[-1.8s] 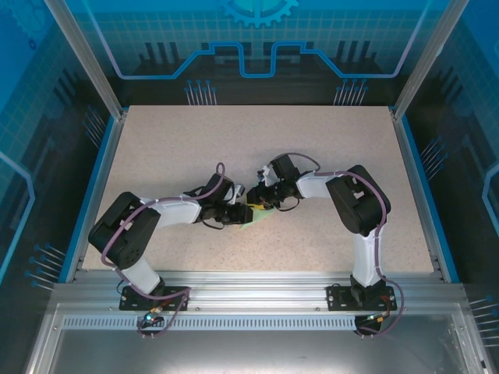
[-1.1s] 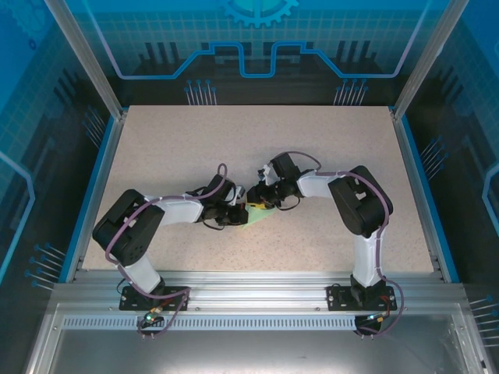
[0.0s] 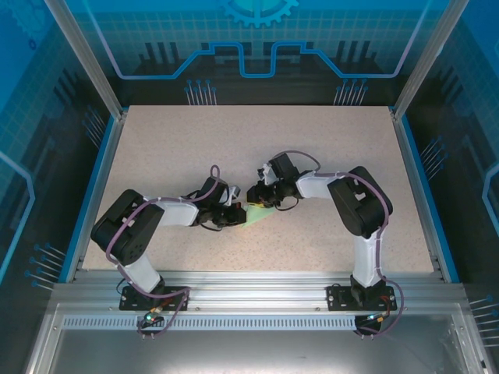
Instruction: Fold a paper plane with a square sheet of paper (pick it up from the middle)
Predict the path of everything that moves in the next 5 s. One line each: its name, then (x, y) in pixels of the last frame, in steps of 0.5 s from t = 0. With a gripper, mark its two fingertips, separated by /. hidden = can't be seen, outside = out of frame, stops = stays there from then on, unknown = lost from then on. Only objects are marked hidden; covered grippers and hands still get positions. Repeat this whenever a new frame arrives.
robot's left gripper: (246, 220)/(246, 220) (241, 216)/(247, 215) (251, 218)/(253, 218) (247, 226)/(248, 226) (243, 227)/(244, 227) (246, 216)/(249, 215) (243, 224)/(245, 224) (234, 229)/(236, 228) (249, 214)/(252, 213) (249, 219)/(250, 219) (250, 219)/(250, 219)
robot's right gripper: (246, 202)/(251, 203) (247, 203)/(251, 204) (247, 203)/(251, 204) (247, 203)/(250, 204) (247, 203)/(251, 204) (247, 203)/(251, 204) (247, 203)/(251, 204) (246, 203)/(251, 204) (246, 203)/(251, 204) (246, 202)/(250, 204) (257, 189)/(262, 191)

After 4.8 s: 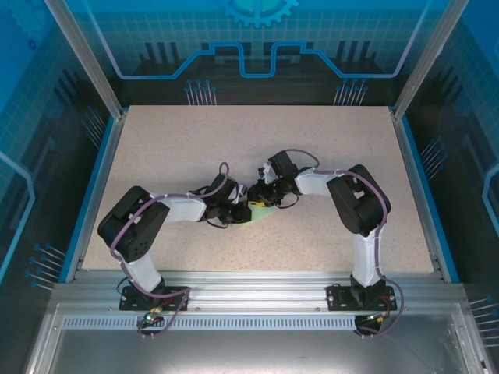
light green folded paper: (263, 201) (264, 201) (264, 200) (264, 200) (264, 200) (264, 200) (264, 201) (263, 206) (260, 211) stops
robot's left gripper: (250, 219)/(250, 219) (250, 219)/(250, 219) (250, 218)/(251, 218) (251, 218)/(251, 218) (251, 218)/(251, 218) (251, 218)/(251, 218) (251, 218)/(251, 218) (251, 228)/(252, 227) (235, 225)/(241, 224) (243, 217)/(248, 217) (240, 221)/(245, 221)
robot's right gripper: (247, 201)/(252, 203) (251, 193)/(255, 195) (250, 203)/(254, 204) (260, 192)/(264, 194) (269, 180)/(273, 183) (277, 172)/(282, 175) (257, 188)/(261, 190) (256, 199)/(260, 201) (255, 214)/(258, 214) (265, 208)/(271, 209) (266, 221)/(276, 225)

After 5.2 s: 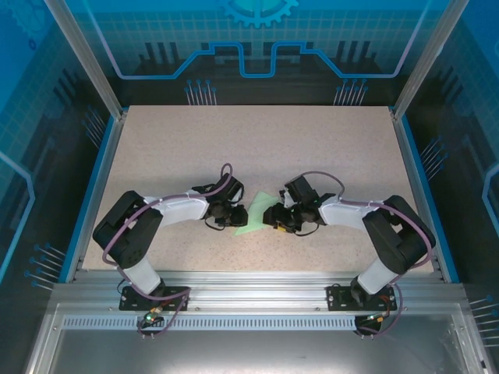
robot's left gripper: (240, 223)/(244, 223) (243, 223)/(247, 223) (248, 226)/(251, 225) (249, 227)/(253, 226) (249, 227)/(253, 226) (252, 230)/(256, 229) (253, 231)/(257, 229) (248, 230)/(253, 229) (245, 223)/(253, 222) (256, 212)/(258, 212) (253, 216)/(254, 215)
robot's right gripper: (264, 222)/(274, 227) (264, 223)/(273, 228) (265, 220)/(273, 226) (271, 215)/(279, 221) (272, 215)/(281, 222) (272, 215)/(279, 221) (272, 215)/(279, 221) (270, 212)/(277, 218) (274, 214)/(283, 221) (273, 217)/(282, 223) (270, 217)/(279, 224)

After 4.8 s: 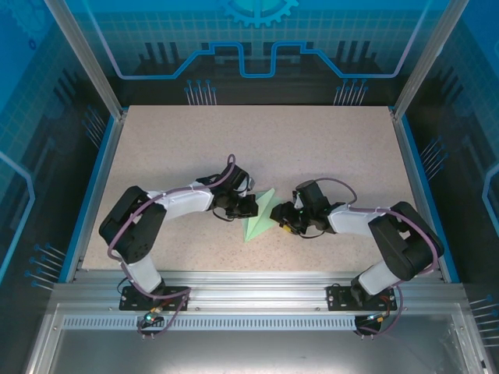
light green folded paper: (261, 213) (262, 213) (262, 213) (262, 213) (261, 213) (260, 213) (260, 212) (267, 201) (296, 207) (279, 215) (262, 222)
robot's left gripper: (255, 214)/(256, 214) (252, 219)/(253, 219) (252, 219)/(253, 219) (252, 219)/(253, 219) (254, 220)/(255, 220) (253, 220)/(255, 219) (253, 218)/(255, 217) (247, 213)/(249, 212) (213, 205)/(218, 203) (188, 210)/(196, 206) (194, 213)/(203, 208)
robot's right gripper: (271, 218)/(280, 225) (270, 216)/(278, 224) (270, 216)/(277, 223) (270, 217)/(277, 223) (265, 210)/(271, 215) (261, 212)/(266, 216) (257, 210)/(261, 212) (263, 203)/(264, 203) (294, 199)/(296, 198) (258, 224)/(267, 218) (242, 224)/(263, 217)

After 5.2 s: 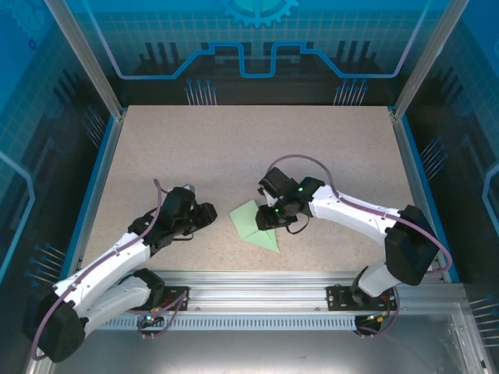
robot's left gripper: (204, 216)/(213, 212) (223, 229)/(232, 226) (230, 233)/(240, 230) (236, 235)/(249, 230) (244, 236)/(257, 230) (242, 235)/(256, 228) (242, 236)/(256, 228) (248, 234)/(260, 227) (247, 231)/(259, 223) (250, 229)/(258, 223) (258, 225)/(260, 224)
robot's right gripper: (261, 226)/(269, 224) (259, 236)/(262, 235) (270, 236)/(273, 236) (270, 236)/(273, 236) (270, 236)/(273, 236) stops

